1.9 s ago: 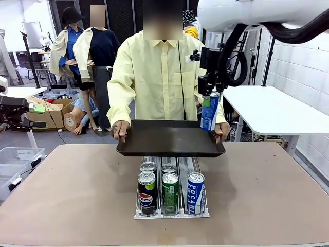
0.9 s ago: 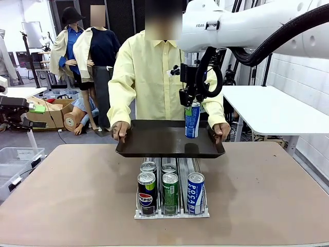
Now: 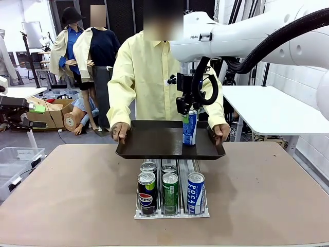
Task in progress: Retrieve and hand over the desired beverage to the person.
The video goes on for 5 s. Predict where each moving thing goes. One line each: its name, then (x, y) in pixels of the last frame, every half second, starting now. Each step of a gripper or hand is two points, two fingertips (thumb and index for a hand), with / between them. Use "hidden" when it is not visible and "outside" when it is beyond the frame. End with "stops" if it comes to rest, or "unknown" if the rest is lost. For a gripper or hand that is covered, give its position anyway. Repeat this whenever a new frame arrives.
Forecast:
blue Pocari Sweat can: (190, 127) (189, 126) (190, 127) (190, 126) (190, 126) (190, 124) (190, 115) (187, 96) (184, 96) (182, 104) (180, 112)
black serving tray: (170, 139) (171, 139) (172, 139) (171, 139) (172, 138) (172, 136) (172, 127) (172, 107) (170, 105) (169, 113) (168, 120)
hand on the left: (121, 137)/(116, 140) (121, 136)/(116, 140) (123, 137)/(117, 140) (123, 136)/(117, 140) (123, 136)/(117, 139) (123, 133)/(118, 137) (125, 124)/(120, 128) (131, 104)/(126, 108) (135, 104)/(131, 107) (136, 111)/(132, 115) (136, 119)/(133, 122)
hand on the right: (220, 135)/(223, 141) (220, 134)/(224, 140) (220, 134)/(224, 140) (221, 133)/(225, 140) (221, 133)/(225, 140) (220, 131)/(225, 137) (218, 122)/(223, 128) (212, 103)/(216, 109) (206, 101)/(209, 107) (205, 108)/(209, 116) (203, 114)/(209, 124)
robot's right gripper: (195, 118)/(186, 122) (195, 116)/(185, 121) (198, 106)/(183, 112) (200, 101)/(185, 107) (200, 102)/(185, 108) (203, 98)/(187, 103) (221, 89)/(203, 87) (248, 99)/(234, 90) (256, 117)/(251, 101) (262, 139)/(261, 123) (264, 136)/(265, 122)

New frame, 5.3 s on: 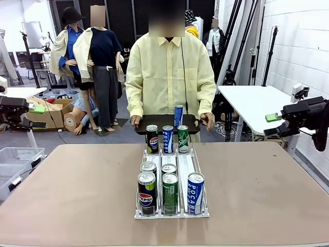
black serving tray: (167, 124) (166, 124) (164, 125) (164, 125) (163, 124) stops
green Chilsung Cider can: (183, 139) (183, 139) (183, 139) (187, 116) (186, 94) (185, 90) (186, 90) (186, 93) (186, 95) (185, 116) (184, 137)
hand on the right: (203, 118)/(209, 129) (192, 123)/(200, 134) (181, 129)/(191, 138) (184, 107)/(193, 114) (183, 85)/(193, 90) (180, 84)/(192, 87) (180, 86)/(193, 88) (180, 88)/(193, 90) (180, 91)/(192, 93) (180, 109)/(191, 114) (181, 126)/(190, 135)
robot's right gripper: (265, 133)/(267, 120) (265, 133)/(267, 119) (265, 133)/(267, 119) (265, 133)/(267, 119) (265, 133)/(267, 119) (265, 133)/(267, 119) (265, 133)/(267, 119) (265, 133)/(267, 119) (265, 133)/(267, 119) (267, 126)/(270, 112) (270, 122)/(274, 109)

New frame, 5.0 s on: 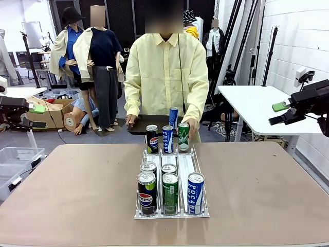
blue Pocari Sweat can: (173, 119) (173, 119) (171, 118) (170, 118) (171, 116) (175, 114) (178, 113) stops
black serving tray: (160, 125) (160, 125) (159, 125) (158, 125) (159, 124) (163, 122) (166, 121) stops
hand on the left: (131, 122)/(127, 126) (130, 122)/(127, 126) (127, 122)/(124, 125) (126, 122)/(123, 125) (127, 121)/(124, 124) (132, 120)/(128, 123) (135, 119)/(132, 122) (137, 119)/(133, 122) outside outside outside
hand on the right: (181, 126)/(190, 135) (184, 127)/(191, 137) (193, 119)/(194, 128) (189, 118)/(191, 127) (190, 117)/(192, 125) (195, 116)/(197, 122) (198, 116)/(200, 121) stops
robot's left gripper: (45, 111)/(46, 125) (45, 111)/(46, 125) (45, 111)/(46, 125) (45, 111)/(46, 125) (45, 111)/(46, 125) (76, 109)/(73, 123) (120, 122)/(108, 129) (149, 139)/(131, 140) (170, 158)/(148, 154) (181, 174)/(156, 168) (182, 176)/(156, 169)

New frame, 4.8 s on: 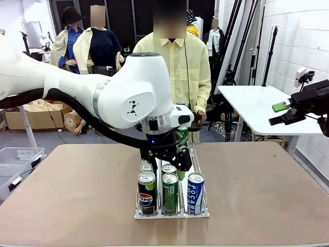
robot's left gripper: (182, 178)/(156, 170) (184, 177)/(158, 171) (183, 176)/(158, 170) (184, 180)/(158, 173) (188, 183)/(162, 177) (185, 182)/(160, 176) (184, 181)/(158, 175) (184, 184)/(159, 178) (185, 186)/(160, 181) (182, 189)/(164, 184) (179, 189)/(164, 185)

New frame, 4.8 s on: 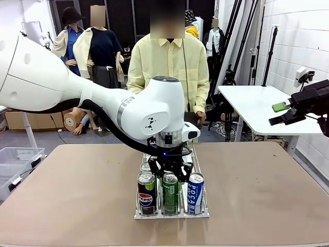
green Chilsung Cider can: (171, 194) (171, 194) (169, 186) (166, 175) (155, 154) (138, 141) (112, 141) (85, 141) (79, 142) stops
green Chilsung Cider can: (169, 183) (169, 183) (169, 183) (169, 185) (169, 191) (170, 194) stops
robot's left gripper: (179, 189)/(164, 185) (179, 188)/(164, 184) (179, 188)/(164, 184) (176, 169)/(160, 166) (167, 143)/(152, 141) (152, 131)/(136, 128) (122, 128)/(107, 124) (92, 133)/(77, 131) (86, 135)/(71, 133) stops

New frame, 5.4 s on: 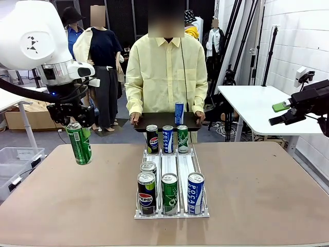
blue Pocari Sweat can: (179, 113) (179, 110) (183, 103) (187, 106) (191, 118) (190, 124) (189, 124) (187, 125) stops
black serving tray: (167, 121) (167, 117) (169, 113) (172, 118) (173, 131) (172, 137) (171, 138) (169, 139) stops
green Chilsung Cider can: (80, 144) (80, 144) (80, 144) (80, 144) (80, 144) (80, 144) (80, 144) (80, 144) (87, 135) (114, 119) (136, 115)
hand on the left: (136, 120)/(132, 123) (135, 116)/(131, 119) (132, 111)/(128, 114) (130, 115)/(125, 119) (127, 129)/(121, 132) (124, 135)/(118, 138) (122, 136)/(116, 139) (120, 137)/(114, 140) stops
hand on the right: (198, 116)/(201, 122) (199, 112)/(201, 117) (204, 106)/(208, 112) (212, 110)/(216, 116) (217, 122)/(222, 127) (218, 128)/(224, 132) (217, 128)/(223, 133) (217, 129)/(222, 134) stops
robot's left gripper: (86, 136)/(72, 134) (86, 136)/(72, 134) (86, 136)/(72, 134) (86, 136)/(72, 134) (86, 136)/(72, 134) (86, 136)/(72, 134) (86, 136)/(72, 134) (86, 136)/(72, 134) (91, 128)/(77, 126) (122, 111)/(108, 110) (145, 110)/(132, 109)

